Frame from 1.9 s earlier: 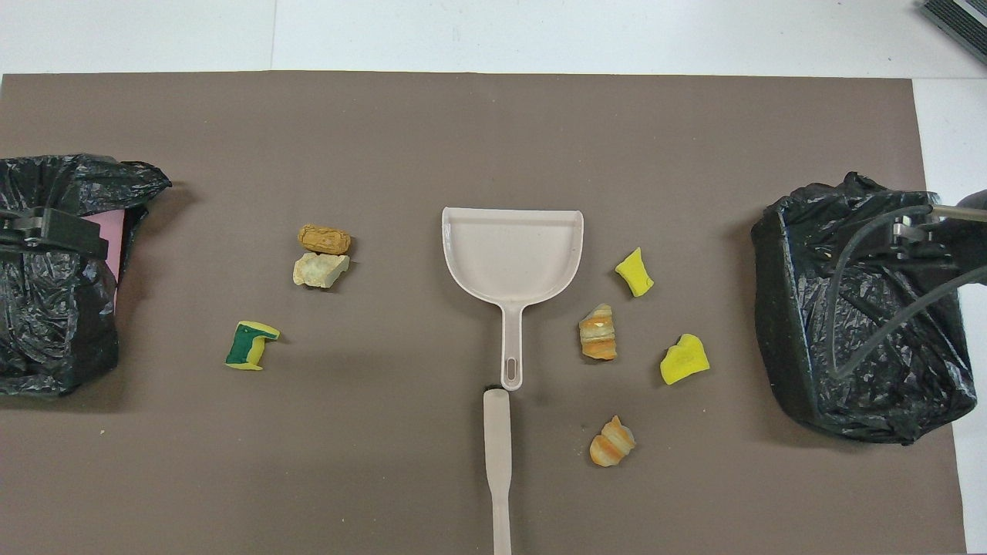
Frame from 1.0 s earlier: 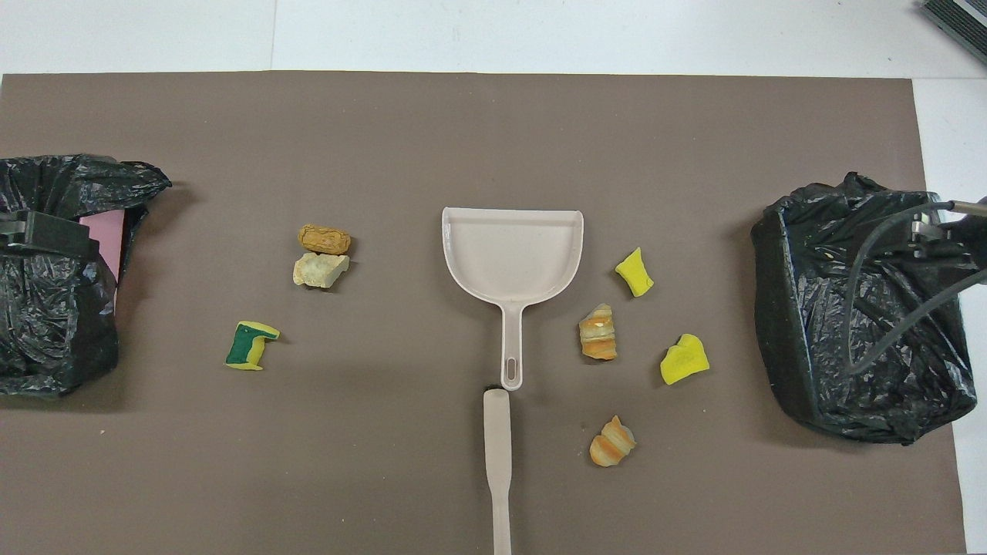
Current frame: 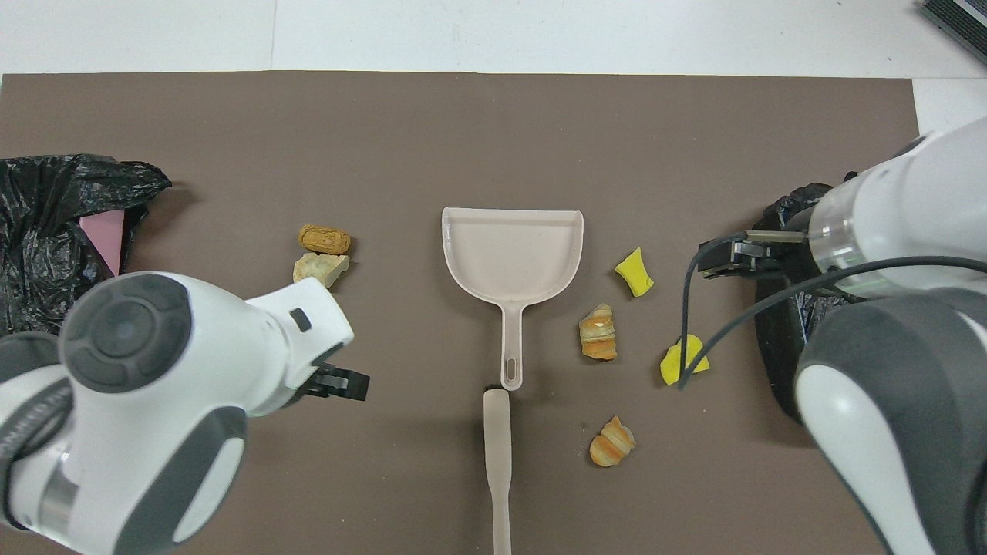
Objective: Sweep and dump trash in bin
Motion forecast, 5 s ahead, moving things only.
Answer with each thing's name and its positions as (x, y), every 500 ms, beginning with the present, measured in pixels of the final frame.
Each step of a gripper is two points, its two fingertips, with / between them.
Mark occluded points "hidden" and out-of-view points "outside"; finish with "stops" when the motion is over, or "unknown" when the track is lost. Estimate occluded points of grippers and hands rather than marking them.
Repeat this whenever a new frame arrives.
pale pink dustpan: (512, 271) (512, 271) (512, 271) (512, 271) (510, 271) (505, 270) (494, 268) (493, 260) (503, 259) (517, 269) (520, 273)
beige hand brush: (498, 473) (498, 473) (498, 473) (498, 473) (494, 472) (485, 469) (436, 430) (359, 388) (273, 412) (214, 417) (177, 422)
green and yellow sponge piece: hidden hidden (250, 345) (250, 345) (250, 345) (250, 345) (250, 345) (250, 345) (207, 358) (163, 367) hidden
robot's left gripper: (347, 383)/(276, 370) (466, 454)/(403, 443) (528, 519)/(469, 506) (533, 520)/(476, 509) (519, 515)/(488, 511) (495, 506)/(479, 505) (446, 461)/(430, 463) (378, 411)/(362, 415) (294, 430)/(277, 439) (255, 427)/(240, 440) (210, 439)/(194, 452)
robot's right gripper: (787, 276)/(709, 268) (671, 290)/(599, 287) (587, 281)/(526, 279) (536, 307)/(478, 309) (541, 320)/(489, 321) (524, 321)/(505, 324) (525, 317)/(507, 324) (544, 292)/(531, 305) (564, 271)/(557, 288) (582, 265)/(579, 284) (583, 266)/(581, 285)

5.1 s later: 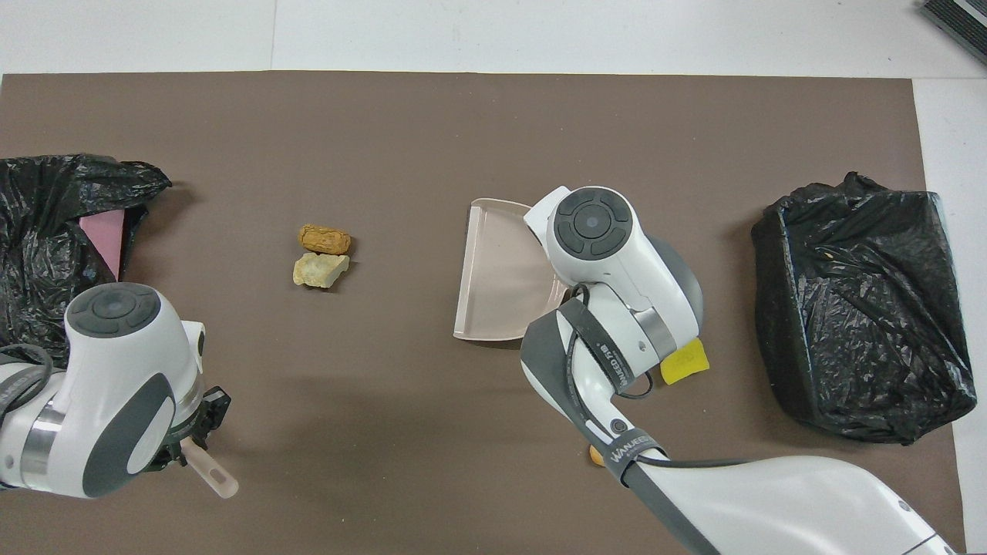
beige hand brush: (167, 424) (214, 389) (291, 337) (283, 316) (294, 295) (330, 289) (425, 316) (444, 297) (389, 299) (412, 341) (447, 367)
brown nugget: (324, 239) (326, 236) (330, 230) (333, 229) (340, 228) (372, 226) (472, 233) (507, 235) stops
cream-colored chunk: (321, 270) (327, 266) (342, 258) (347, 258) (350, 259) (379, 261) (476, 286) (495, 289) stops
green and yellow sponge piece: hidden (226, 344) (317, 294) (316, 290) (319, 289) (347, 296) (445, 319) (477, 321) (477, 321) (478, 321) (498, 323)
robot's left gripper: (197, 444)/(180, 456) (242, 406)/(228, 418) (314, 360)/(298, 366) (272, 337)/(254, 341) (272, 316)/(256, 319) (333, 312)/(317, 311) (435, 346)/(420, 343) (465, 330)/(449, 329) (395, 317)/(379, 320) (414, 366)/(398, 369) (479, 409)/(462, 409)

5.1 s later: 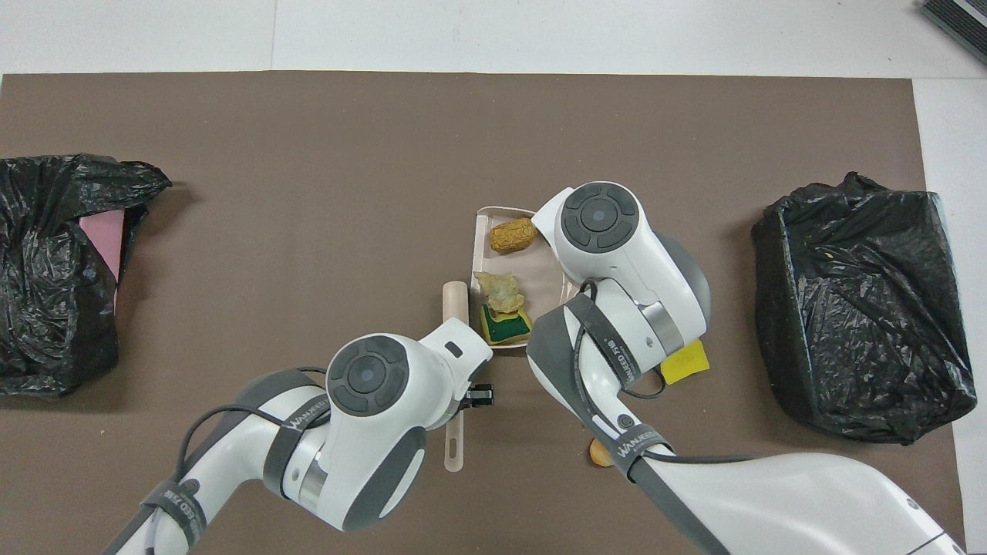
pale pink dustpan: (531, 279) (568, 265) (665, 243) (816, 250) (916, 290) (955, 315) (964, 326) (959, 321) (964, 317) (985, 289) (926, 235)
beige hand brush: (455, 372) (408, 349) (434, 396) (450, 445) (453, 455) stops
brown nugget: (514, 234) (551, 218) (647, 192) (789, 195) (880, 233) (909, 262) (905, 276) (884, 267) (836, 252) (834, 253) hidden
cream-colored chunk: (500, 291) (537, 277) (633, 259) (778, 269) (879, 308) (915, 334) (909, 345) (889, 335) (845, 324) (861, 321) hidden
green and yellow sponge piece: (506, 324) (543, 312) (639, 298) (782, 311) (892, 350) (941, 374) (936, 381) (909, 368) (864, 359) (854, 380) (851, 379)
robot's left gripper: (469, 400)/(453, 401) (407, 359)/(391, 361) (448, 412)/(431, 415) (466, 484)/(450, 487) (475, 471)/(439, 480) (442, 376)/(386, 396) (382, 267)/(323, 284) (308, 209)/(245, 223) (195, 212)/(123, 215) (119, 231)/(33, 232) (79, 262)/outside
robot's right gripper: (593, 270)/(591, 289) (619, 253)/(618, 272) (740, 233)/(738, 255) (911, 239)/(910, 263) outside outside outside outside outside outside outside

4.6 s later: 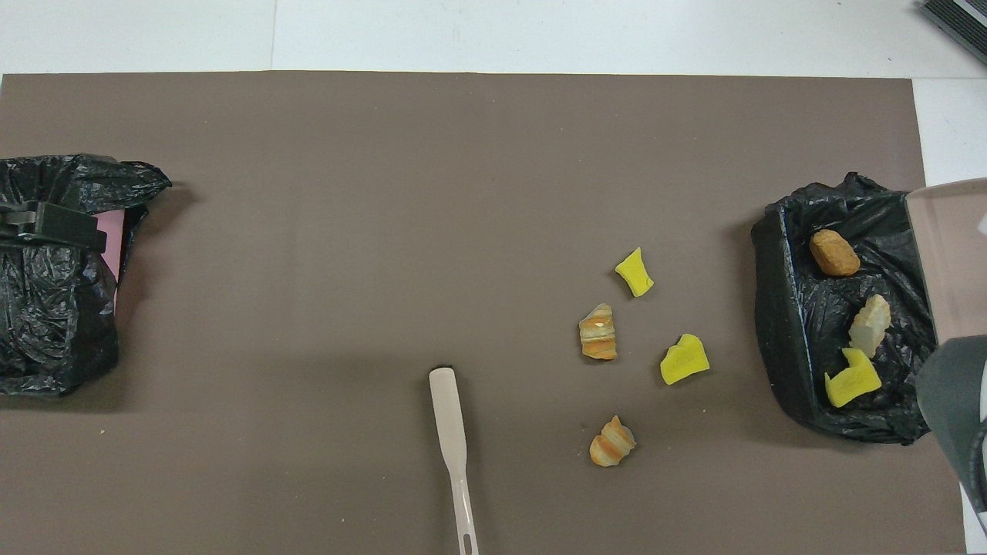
pale pink dustpan: (985, 277) (905, 220) (767, 182) (630, 163) (537, 174) (472, 196) (452, 215) (445, 222) stops
robot's left gripper: (94, 239)/(6, 239) (78, 262)/outside (77, 271)/outside (87, 291)/(0, 291) (89, 292)/(2, 292) (100, 292)/(13, 291) (113, 290)/(26, 287) (147, 277)/(64, 271) (192, 241)/(117, 237) (316, 228)/(248, 227) (424, 241)/(362, 243)
robot's right gripper: outside outside (851, 169)/(840, 194) (691, 194)/(671, 207) (554, 221)/(534, 225) (476, 243)/(457, 243) (460, 261)/(441, 262) (466, 269)/(420, 271) (481, 317)/(419, 324) (484, 436)/(421, 452) (486, 486)/(430, 502)

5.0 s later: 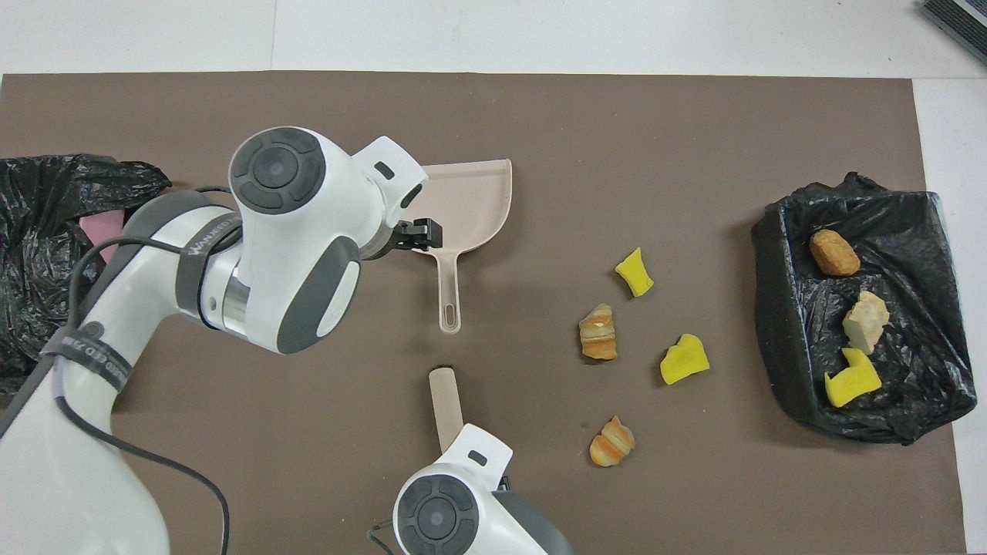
pale pink dustpan: (444, 224) (444, 224) (444, 224) (438, 216) (399, 193) (363, 187) (342, 189) (367, 234) (399, 301) (443, 337) (459, 332)
beige hand brush: (453, 455) (453, 455) (453, 455) (455, 457) (486, 453) (589, 432) (694, 411) (707, 401) (677, 377) (627, 355) (556, 376)
small yellow sponge piece: (634, 273) (634, 273) (634, 273) (634, 273) (634, 273) (634, 273) (634, 273) (634, 273) (632, 273) (612, 262) (587, 259)
large yellow sponge piece: (683, 359) (683, 359) (683, 359) (683, 359) (683, 359) (683, 359) (683, 359) (676, 358) (651, 348) (598, 335) (519, 350)
striped bread piece: (597, 333) (597, 333) (597, 333) (597, 333) (597, 333) (597, 333) (597, 333) (597, 333) (597, 333) (567, 333) (495, 331)
robot's left gripper: (423, 241)/(361, 242) (456, 261)/(397, 262) (471, 281)/(418, 283) (452, 283)/(433, 284) (407, 256)/(387, 256) (323, 260)/(303, 254) (287, 253)/(270, 243) (282, 273)/(273, 256) (310, 330)/(307, 310) (361, 363)/(357, 344) (381, 358)/(377, 339)
robot's right gripper: (486, 486)/(430, 502) (484, 494)/(436, 507) (487, 500)/(446, 511) (474, 505)/(458, 509) (483, 512)/(466, 513) (594, 503)/(575, 498) (683, 457)/(666, 450) (708, 451)/(692, 445) (684, 416)/(668, 414) (631, 396)/(615, 396) (564, 427)/(549, 430)

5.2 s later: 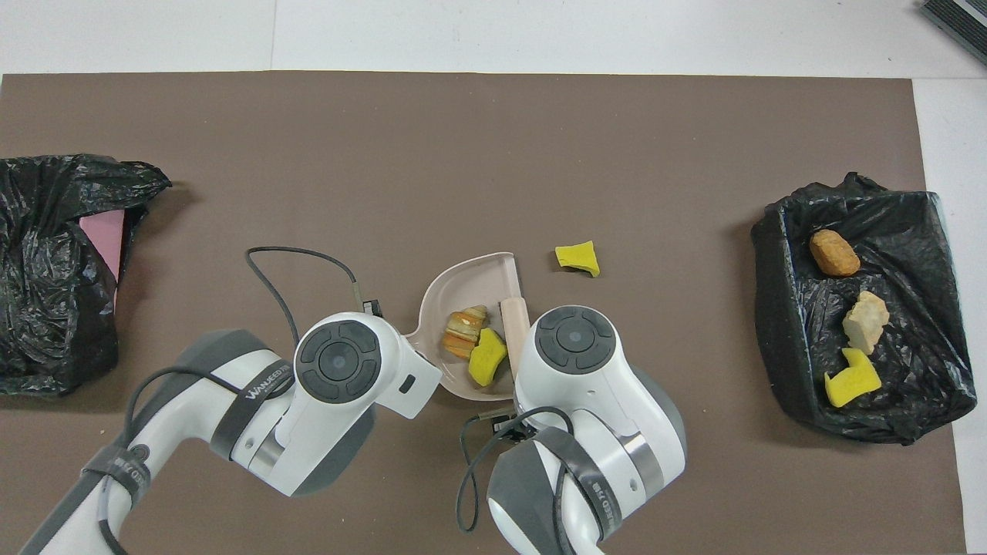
pale pink dustpan: (466, 330) (455, 322) (450, 316) (452, 319) (458, 327) (455, 347) (458, 370) (463, 386) stops
beige hand brush: (526, 385) (581, 328) (635, 273) (599, 285) (526, 325) (576, 333) (616, 385) (631, 451) (611, 467) (565, 431) (513, 396)
small yellow sponge piece: (577, 257) (577, 257) (577, 257) (556, 272) (479, 327) (477, 340) (481, 362) (486, 377) (487, 381) (487, 379) (478, 371)
large yellow sponge piece: (486, 356) (490, 345) (483, 333) (481, 339) (476, 355) (466, 376) (465, 400) (467, 415) (467, 419) (467, 418) (466, 411)
striped bread piece: (464, 330) (455, 324) (444, 318) (445, 324) (446, 335) (438, 345) (440, 362) (445, 377) (446, 381) (445, 379) (443, 372)
striped croissant piece: hidden hidden (612, 442) (612, 442) (612, 442) hidden hidden (612, 442) (599, 438) (560, 423) hidden
robot's left gripper: (384, 355)/(381, 336) (376, 351)/(372, 332) (373, 357)/(366, 339) (375, 366)/(366, 348) (375, 366)/(370, 347) (371, 360)/(370, 341) (363, 364)/(366, 344) (374, 379)/(378, 360) stops
robot's right gripper: (544, 432)/(528, 435) (595, 370)/(579, 372) (656, 308)/(641, 311) (621, 323)/(606, 328) (549, 392)/(534, 398) (596, 399)/(579, 405) (650, 476)/(631, 477) (664, 532)/(645, 530) (630, 536)/(612, 535) (581, 486)/(565, 486) (515, 447)/(499, 447)

